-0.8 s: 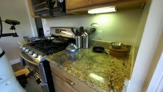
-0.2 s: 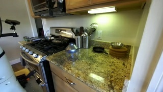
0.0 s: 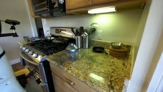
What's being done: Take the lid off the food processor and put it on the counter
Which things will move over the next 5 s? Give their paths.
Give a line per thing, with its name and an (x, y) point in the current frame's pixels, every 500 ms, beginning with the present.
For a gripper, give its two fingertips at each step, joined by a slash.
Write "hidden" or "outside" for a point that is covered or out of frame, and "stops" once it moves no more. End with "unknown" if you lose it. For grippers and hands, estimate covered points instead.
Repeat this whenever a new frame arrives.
gripper: (61, 10)/(52, 16) (67, 17)/(58, 20) (68, 28)/(61, 28) (68, 31)/(61, 31) (69, 32)/(62, 32) (72, 35)/(65, 35) (73, 39)/(66, 38) (74, 40)/(67, 39) (74, 42)/(67, 41) (75, 44)/(68, 42) (75, 45)/(69, 43)

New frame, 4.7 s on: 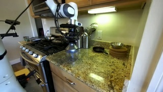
silver conical food processor lid: (72, 48) (72, 48) (72, 48) (72, 47) (73, 46) (75, 44) (79, 43) (85, 46) (88, 50) (89, 53) (89, 56)
gripper: (75, 44)/(69, 43) (76, 45)/(69, 44) (75, 44)/(71, 43) (75, 44)/(71, 43) (75, 43)/(70, 42) (76, 40)/(71, 39) (81, 39)/(77, 38) (89, 42)/(84, 41) (92, 47)/(88, 46) (92, 53)/(89, 51) (92, 55)/(89, 52)

